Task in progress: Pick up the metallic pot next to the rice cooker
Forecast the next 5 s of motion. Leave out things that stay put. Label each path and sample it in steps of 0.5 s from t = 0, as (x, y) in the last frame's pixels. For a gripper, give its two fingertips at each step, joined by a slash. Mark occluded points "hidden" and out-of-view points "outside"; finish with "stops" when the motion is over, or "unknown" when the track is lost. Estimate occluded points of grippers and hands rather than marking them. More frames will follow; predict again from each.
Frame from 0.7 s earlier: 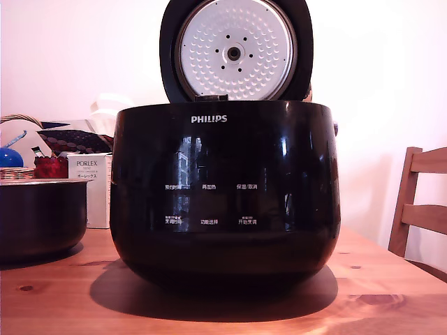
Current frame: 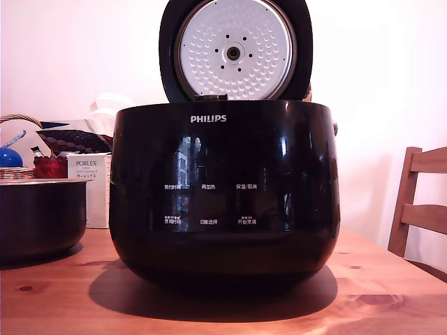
dark metallic pot: (40, 220) (40, 220) (40, 220) (40, 220) (40, 220) (40, 220) (40, 220) (37, 219) (33, 216) (31, 199) (31, 159)
robot gripper: outside outside outside outside (0, 186)/(0, 181) (3, 195)/(0, 190) (5, 206)/(0, 201) (3, 209)/(0, 205) (1, 203)/(0, 200) (0, 180)/(0, 178) (0, 154)/(0, 152)

